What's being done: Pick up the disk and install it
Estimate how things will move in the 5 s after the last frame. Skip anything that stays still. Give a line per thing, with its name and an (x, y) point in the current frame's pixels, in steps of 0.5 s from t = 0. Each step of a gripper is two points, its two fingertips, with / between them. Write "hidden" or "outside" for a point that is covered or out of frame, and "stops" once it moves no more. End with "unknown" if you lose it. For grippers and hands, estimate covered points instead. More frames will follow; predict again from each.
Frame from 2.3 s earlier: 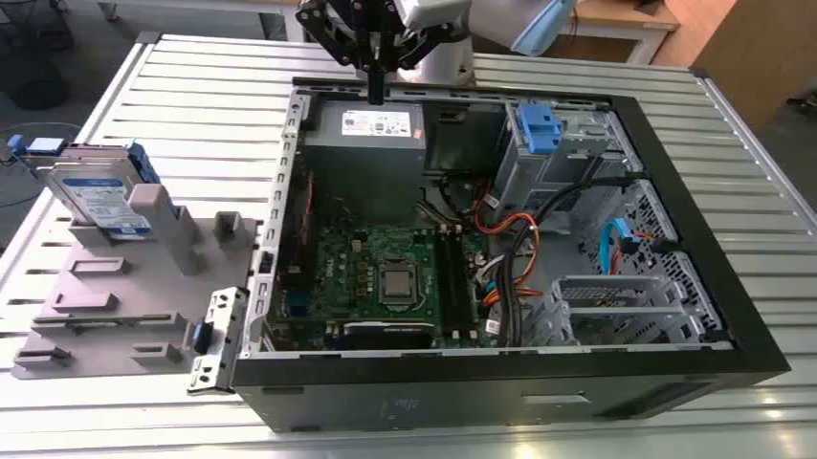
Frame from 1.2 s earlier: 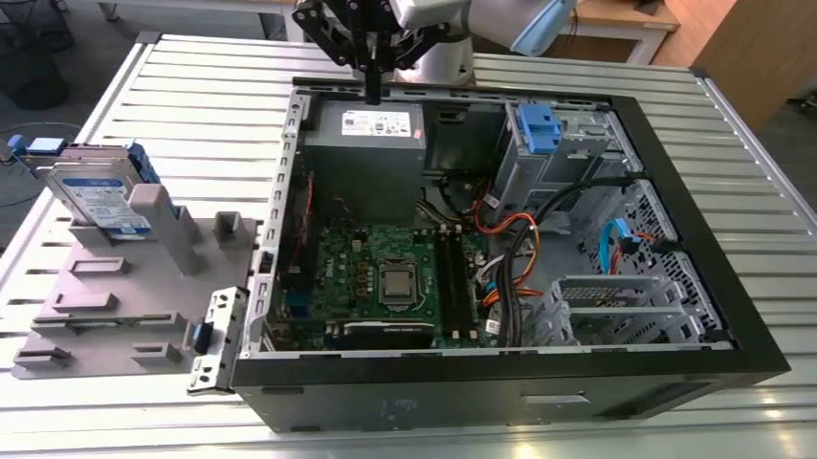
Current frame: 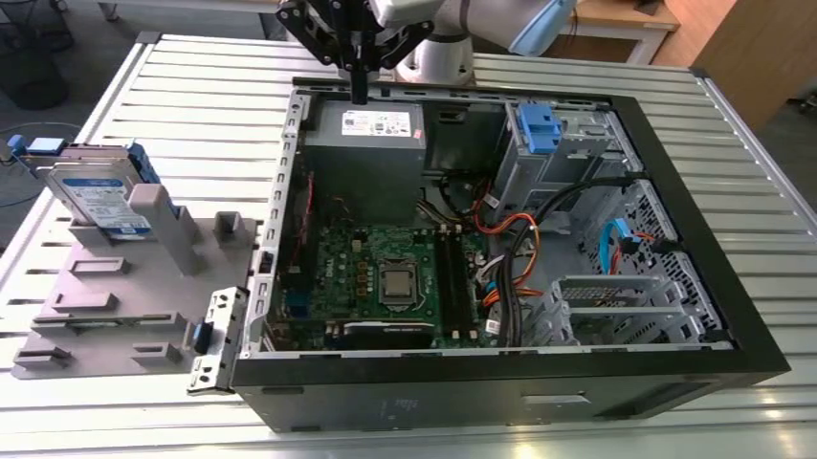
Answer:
gripper: (361, 101)/(360, 100) (355, 100)/(354, 100) (346, 100)/(345, 100) (338, 100)/(337, 100) (328, 100)/(328, 100) (319, 100)/(318, 100) (308, 100)/(308, 100) (298, 100)/(297, 100) (287, 100)/(286, 100) stops

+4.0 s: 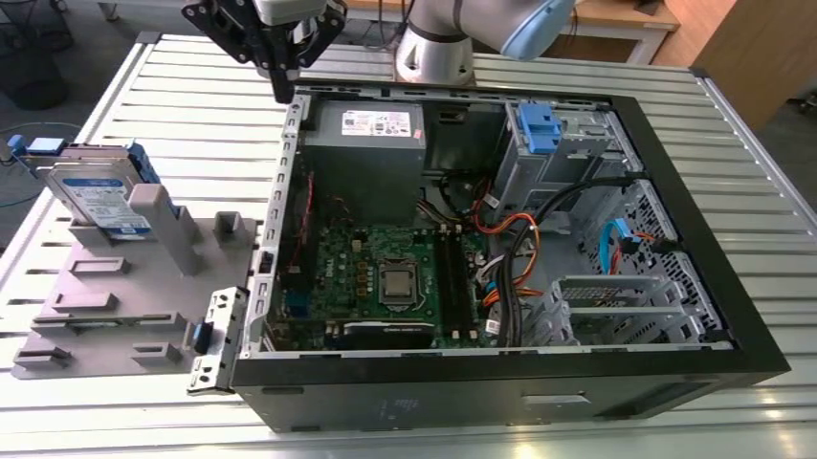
gripper: (287, 100)/(286, 100) (284, 100)/(283, 99) (284, 100)/(283, 99) (282, 100)/(282, 99) (277, 100)/(276, 100) (268, 100)/(267, 100) (256, 100)/(255, 100) (242, 100)/(241, 100) (227, 100)/(227, 100) (211, 99)/(210, 99) (196, 99)/(195, 99)

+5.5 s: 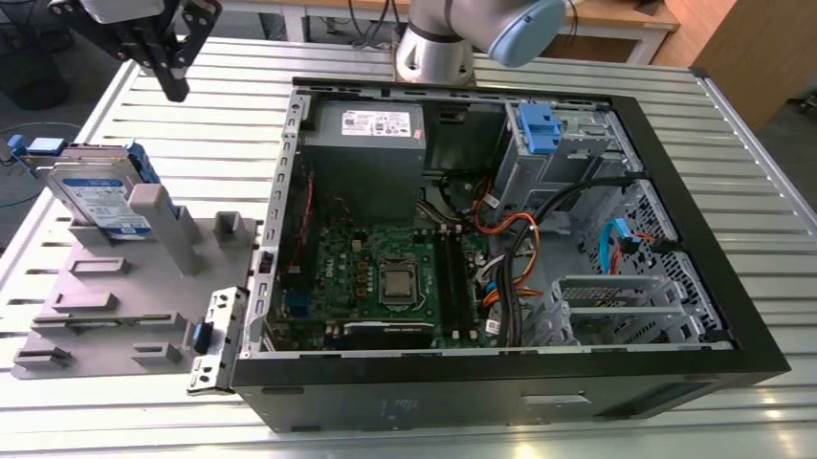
gripper: (181, 99)/(180, 99) (166, 99)/(166, 99) (153, 99)/(152, 99) (139, 99)/(139, 99) (127, 101)/(127, 101) (118, 104)/(117, 104) (110, 106)/(110, 106) stops

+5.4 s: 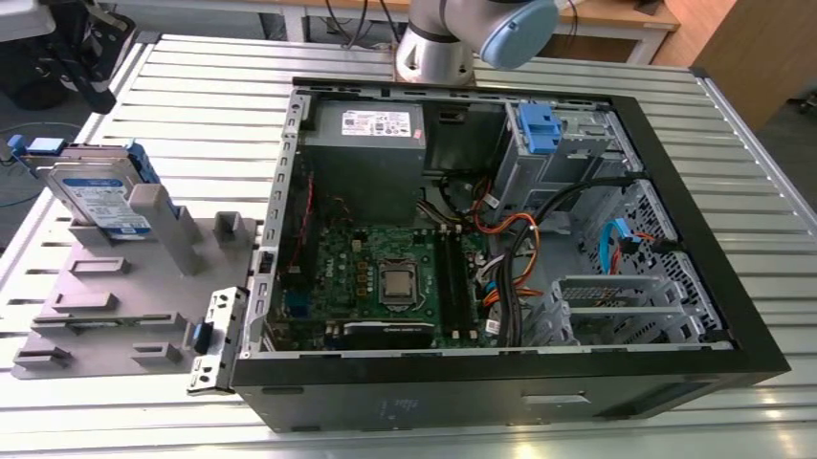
gripper: (109, 111)/(108, 111) (108, 111)/(108, 111) (108, 112)/(107, 112) (105, 115)/(104, 115) (100, 118)/(100, 118) (94, 121)/(93, 121) (88, 125)/(88, 125) (85, 131)/(84, 131) (82, 137)/(81, 137) (81, 142)/(81, 142) (82, 147)/(81, 147)

